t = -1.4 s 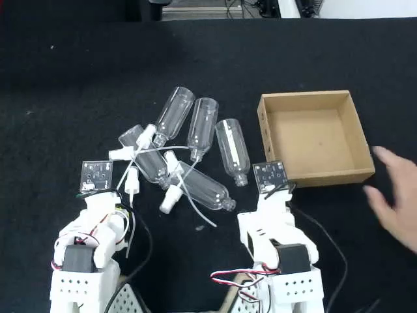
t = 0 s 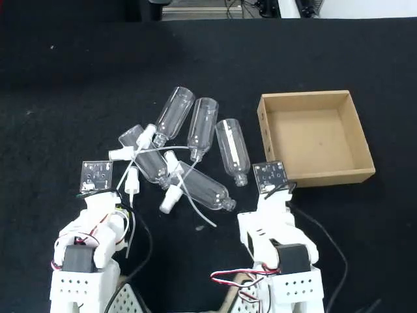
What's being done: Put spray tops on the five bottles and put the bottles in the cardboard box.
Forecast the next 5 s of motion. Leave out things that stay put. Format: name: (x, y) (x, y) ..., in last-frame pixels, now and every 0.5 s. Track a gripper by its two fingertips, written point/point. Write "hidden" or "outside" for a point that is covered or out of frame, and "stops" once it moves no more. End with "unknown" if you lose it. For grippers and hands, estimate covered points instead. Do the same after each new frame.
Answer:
clear plastic bottle: (203, 188) (203, 188) (203, 188) (203, 188) hidden hidden (272, 167) (355, 221) (368, 236) (363, 241) hidden
right gripper: (258, 203)/(266, 202) (235, 200)/(247, 193) (211, 196)/(227, 183) (188, 192)/(208, 173) (189, 198)/(208, 177) (202, 191)/(221, 174) (262, 168)/(285, 162) (348, 210)/(366, 224) (360, 224)/(380, 241) (354, 232)/(377, 246) (348, 236)/(369, 251)

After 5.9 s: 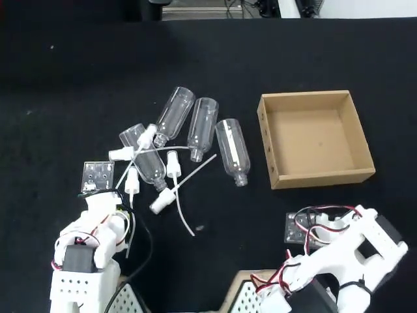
clear plastic bottle: hidden (328, 207) (270, 163) (222, 154) (215, 157) (231, 160) (236, 162) stops
white spray top with tube: (174, 192) (174, 192) (174, 192) (174, 192) (174, 192) (174, 192) (174, 191) (174, 189) (169, 183) (148, 181) (151, 205)
white spray top with tube: (176, 181) (176, 181) (176, 181) (176, 181) (176, 181) (176, 181) (177, 181) (178, 181) (177, 178) (170, 162) (186, 174)
left gripper: (112, 210)/(120, 210) (112, 210)/(120, 210) (90, 202)/(97, 202) (79, 181)/(87, 180) (117, 190)/(127, 193) (142, 191)/(156, 199) (151, 192)/(167, 201) (156, 194)/(172, 204) (154, 195)/(164, 203) (131, 189)/(139, 197) (134, 207)/(140, 216)
right gripper: (339, 243)/(352, 261) (318, 201)/(342, 212) (259, 168)/(283, 157) (210, 163)/(235, 148) (202, 164)/(229, 150) (211, 159)/(245, 144) (214, 157)/(248, 143) stops

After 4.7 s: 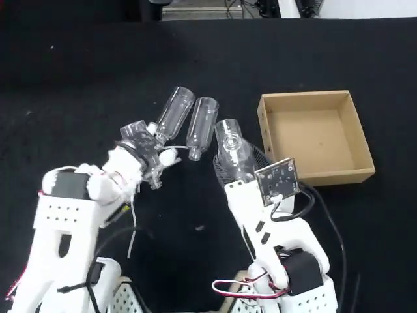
white spray top with tube: (141, 180) (153, 211) (119, 205) (59, 205) (52, 211) hidden (51, 213) stops
white spray top with tube: (167, 157) (192, 179) stops
clear plastic bottle: (142, 153) (142, 153) (142, 153) (142, 153) (142, 153) (142, 153) (142, 153) (143, 153) (146, 154) (148, 155) (150, 155)
left gripper: (124, 187)/(130, 195) (137, 212)/(142, 221) (103, 206)/(109, 216) (45, 204)/(53, 212) (38, 200)/(50, 206) (94, 184)/(116, 190) (120, 180)/(142, 183) (123, 181)/(146, 183) (125, 181)/(146, 183) stops

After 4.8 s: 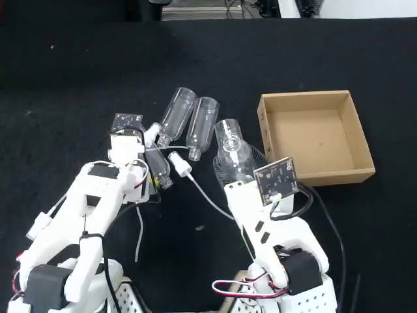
clear plastic bottle: (237, 161) (236, 161) (235, 162) (235, 162) (228, 156) (226, 154) (226, 153) (226, 149) stops
white spray top with tube: (137, 202) (131, 201) (125, 200) (108, 168) (147, 65) (193, 53) (200, 56) (198, 50) (176, 51) (192, 60) (208, 59)
left gripper: (129, 183)/(145, 184) (126, 181)/(141, 183) (124, 179)/(137, 182) (102, 146)/(117, 149) (134, 44)/(158, 43) (179, 32)/(207, 35) (186, 35)/(215, 37) (182, 29)/(213, 31) (152, 33)/(190, 32) (169, 43)/(207, 43) (191, 41)/(225, 45)
right gripper: (214, 157)/(247, 143) (214, 157)/(247, 143) (214, 158)/(246, 144) (214, 158)/(246, 144) (204, 151)/(237, 137) (203, 149)/(235, 134) (203, 147)/(234, 132) (203, 138)/(233, 123) (203, 134)/(234, 119) (203, 134)/(234, 119) (202, 140)/(233, 125)

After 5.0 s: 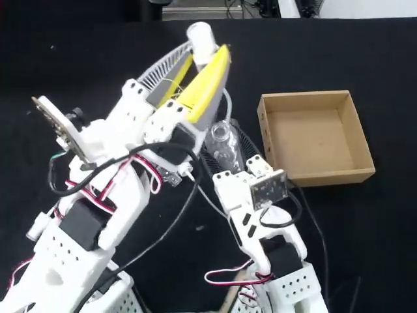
clear plastic bottle: (225, 149) (228, 143) (227, 144) (225, 147) (225, 148) (224, 151) (231, 156) (253, 154) (290, 150) (320, 125) (387, 98)
white spray top with tube: (208, 59) (200, 55) (196, 53) (202, 66) hidden hidden (223, 137) (246, 131) (288, 124) (322, 98) (392, 68)
left gripper: (191, 41)/(225, 45) (181, 36)/(216, 38) (177, 35)/(212, 36) (186, 48)/(216, 50) (200, 66)/(229, 71) (194, 69)/(226, 75) (157, 74)/(187, 74) (115, 106)/(141, 100) (104, 132)/(128, 125) (109, 141)/(131, 135) (109, 141)/(131, 135)
right gripper: (202, 140)/(233, 125) (204, 131)/(235, 116) (203, 132)/(234, 117) (202, 136)/(233, 121) (202, 138)/(233, 123) (202, 143)/(233, 129) (211, 151)/(242, 138) (234, 148)/(266, 138) (269, 138)/(305, 135) (297, 108)/(339, 109) (366, 79)/(400, 86)

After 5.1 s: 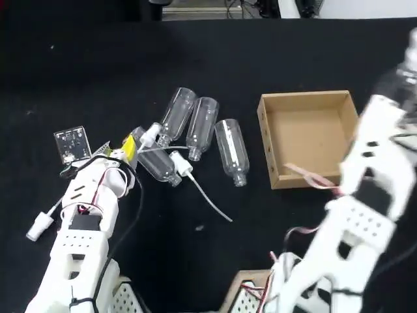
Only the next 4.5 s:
clear plastic bottle: (407, 93) hidden (395, 90) (343, 95) (302, 100) (299, 103) (289, 106) (284, 106) stops
white spray top with tube: (413, 63) hidden (402, 61) (348, 70) (304, 79) (305, 83) (295, 87) (288, 87) stops
right gripper: (386, 75)/(416, 83) (416, 98)/(416, 117) (375, 72)/(410, 83) (325, 79)/(359, 84) (285, 85)/(318, 87) (284, 88)/(315, 94) (274, 92)/(304, 98) (269, 94)/(298, 97) stops

